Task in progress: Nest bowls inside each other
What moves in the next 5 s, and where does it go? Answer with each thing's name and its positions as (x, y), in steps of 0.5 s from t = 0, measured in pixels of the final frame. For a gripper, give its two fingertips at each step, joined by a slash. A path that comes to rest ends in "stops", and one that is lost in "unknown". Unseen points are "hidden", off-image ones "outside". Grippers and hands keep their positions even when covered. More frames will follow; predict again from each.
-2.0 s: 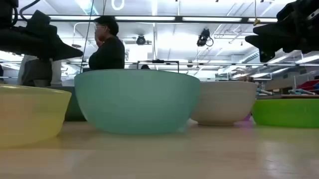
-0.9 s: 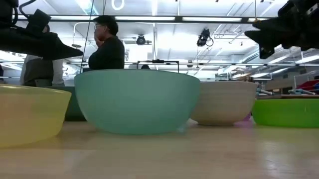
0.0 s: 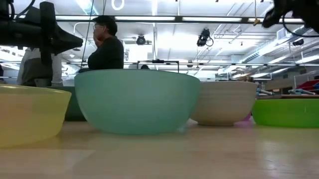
robot's left gripper: (81, 43)/(82, 40) (82, 36)/(82, 33) (85, 34)/(85, 32) (68, 47)/(66, 46) (70, 63)/(68, 63) (73, 62)/(70, 62) (56, 76)/(52, 77) (47, 80)/(41, 80) (45, 79)/(39, 80) (53, 83)/(41, 84) (61, 96)/(48, 100)
robot's right gripper: outside (242, 12)/(238, 22) (217, 17)/(217, 25) (181, 35)/(185, 39) (188, 54)/(192, 57) (222, 43)/(223, 49) (223, 41)/(224, 47) (222, 42)/(223, 47) (220, 42)/(222, 48) (220, 43)/(221, 48) (217, 43)/(219, 48)

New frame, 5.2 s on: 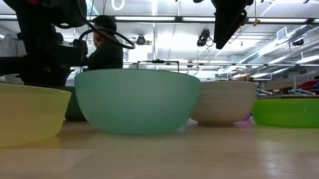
dark green bowl: (75, 103) (113, 54) (129, 41) (131, 40) (138, 37) (134, 64) (136, 80) (140, 89) stops
white ribbed bowl: (220, 102) (220, 102) (220, 102) (220, 102) (220, 102) (220, 102) (220, 102) (220, 102) (220, 102) (230, 96) (195, 75)
lime green bowl: (291, 113) (291, 113) (291, 113) (291, 113) (291, 113) (291, 113) (291, 113) (291, 113) (291, 113) (301, 113) (306, 113)
yellow bowl: (15, 115) (15, 115) (15, 115) (15, 115) (15, 115) (15, 115) (11, 115) (6, 115) stops
robot's left gripper: (62, 102)/(54, 105) (107, 45)/(107, 45) (101, 50)/(101, 50) (110, 40)/(100, 38) (112, 21)/(101, 17) (120, 24)/(105, 18) (129, 25)/(111, 19) outside outside outside (75, 6)/outside
robot's right gripper: (216, 43)/(218, 48) (223, 51)/(228, 51) (237, 38)/(243, 38) (237, 38)/(243, 37) (235, 39)/(240, 39) (232, 40)/(237, 40) (231, 43)/(236, 44) (241, 56)/(239, 62) (236, 81)/(230, 84) (243, 117)/(239, 116) (189, 30)/(189, 30)

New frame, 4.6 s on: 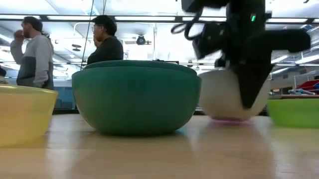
white ribbed bowl: (232, 94) (186, 70) (140, 46) (142, 51) (144, 57) (144, 57) (145, 57) (145, 58) (145, 78) stops
lime green bowl: (303, 113) (307, 113) (312, 113) stops
robot's left gripper: outside (75, 6)/outside (74, 6)/outside (71, 10)/(66, 4) (71, 9)/(66, 3) (72, 9)/(68, 4) (73, 9)/(69, 3) (76, 7)/(72, 0) (76, 7)/(72, 0) (64, 9)/(60, 0) (51, 7)/outside
robot's right gripper: (246, 107)/(245, 107) (163, 5)/(163, 5) (151, 3)/(149, 16) outside/(148, 11) (167, 13)/(166, 30) (157, 19)/(156, 34) outside/(144, 6) (148, 15)/(148, 21) (153, 36)/(153, 36) (226, 38)/(226, 38) (309, 42)/(310, 45)

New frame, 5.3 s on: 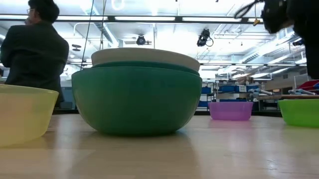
lime green bowl: (312, 113) (312, 112) (286, 91) (181, 31) hidden hidden hidden hidden hidden hidden hidden
red bowl: hidden hidden hidden hidden hidden hidden hidden hidden (93, 7) (113, 3) hidden
robot's left gripper: (53, 6)/outside (57, 6)/outside (60, 5)/outside (67, 1)/outside (65, 1)/outside outside outside outside (37, 16)/(37, 16) outside outside
robot's right gripper: (315, 77)/(317, 79) outside (303, 97)/(303, 97) (147, 21)/(147, 21) (146, 32)/(150, 46) outside/(230, 1) outside/(235, 4) (238, 26)/(240, 28) (227, 33)/(230, 34) stops

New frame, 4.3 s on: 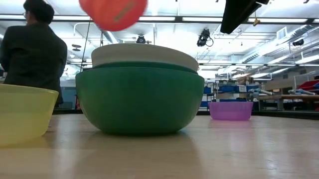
robot's left gripper: outside (124, 14)/(119, 10) outside outside outside outside (64, 13)/(55, 4) (59, 9)/outside (59, 10)/outside (12, 56)/outside (18, 78)/(6, 68)
robot's right gripper: (223, 33)/(227, 34) (226, 32)/(230, 32) (226, 32)/(230, 32) (175, 49)/(180, 51) (152, 96)/(156, 98) (154, 109)/(157, 110) (144, 60)/(144, 60) (146, 17)/(147, 21) outside/(139, 15) outside outside

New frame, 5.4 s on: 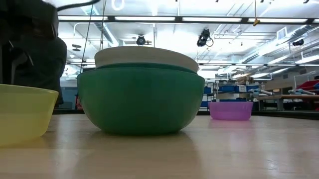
yellow bowl: (6, 115) (40, 71) (73, 27) (106, 10) (139, 36) (144, 54) hidden hidden hidden hidden hidden
robot's left gripper: (7, 99)/outside (1, 119)/outside (31, 64)/(31, 64) (124, 16)/(124, 16) (145, 49)/(145, 48) (146, 45)/(148, 37) (140, 49)/(143, 39) (137, 8)/(138, 0) (100, 1)/outside outside outside
robot's right gripper: outside outside outside outside/(225, 1) outside/(225, 1) outside/(225, 1) (229, 14)/(231, 19) (220, 58)/(225, 58) (203, 70)/(208, 72) (210, 95)/(215, 94) (213, 116)/(217, 113)

